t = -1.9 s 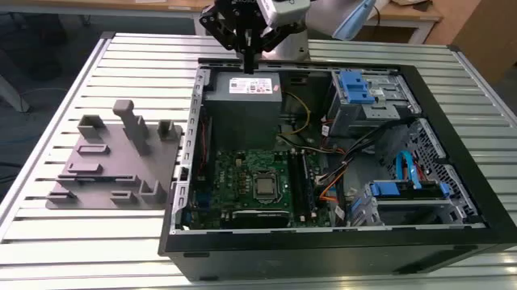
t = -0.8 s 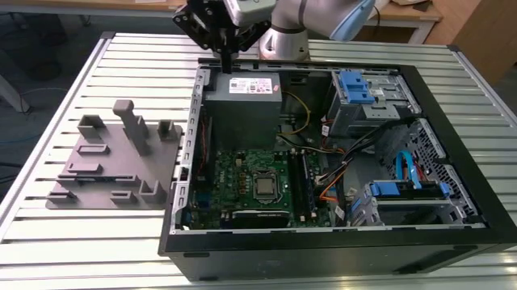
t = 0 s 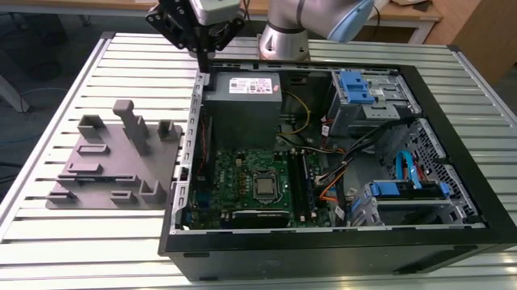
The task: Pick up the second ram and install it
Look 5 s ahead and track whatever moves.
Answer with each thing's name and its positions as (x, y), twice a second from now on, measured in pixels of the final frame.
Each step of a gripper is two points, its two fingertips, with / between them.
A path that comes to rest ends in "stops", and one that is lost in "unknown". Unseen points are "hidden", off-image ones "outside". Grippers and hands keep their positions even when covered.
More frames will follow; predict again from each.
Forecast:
gripper: (208, 71)/(208, 71) (195, 71)/(195, 71) (184, 71)/(184, 71) (175, 71)/(175, 71) (167, 72)/(167, 72) (159, 74)/(159, 74) (153, 77)/(153, 77) (142, 83)/(142, 83) (133, 87)/(133, 87) (123, 90)/(123, 90) (114, 92)/(114, 92)

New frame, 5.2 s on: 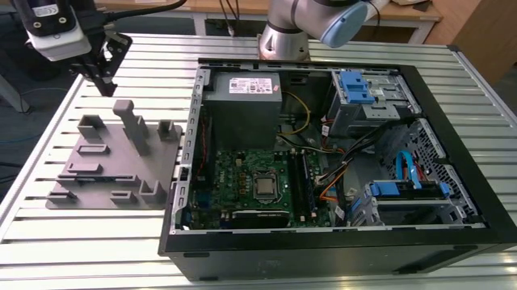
gripper: (111, 93)/(111, 93) (104, 95)/(104, 95) (98, 97)/(98, 97) (92, 99)/(92, 99) (86, 101)/(86, 101) (81, 103)/(81, 103) (79, 106)/(79, 106) (79, 110)/(79, 110) (82, 113)/(82, 113) (84, 117)/(84, 117) (87, 121)/(87, 121)

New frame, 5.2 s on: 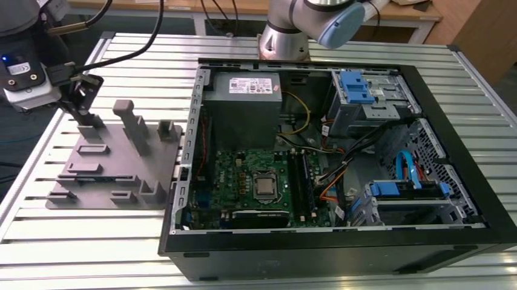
gripper: (88, 122)/(88, 122) (90, 126)/(90, 126) (91, 130)/(91, 130) (92, 137)/(92, 137) (93, 143)/(93, 143) (94, 146)/(94, 146) (95, 150)/(95, 150) (96, 153)/(96, 153) (98, 156)/(98, 156) (100, 159)/(100, 159) (101, 161)/(101, 161)

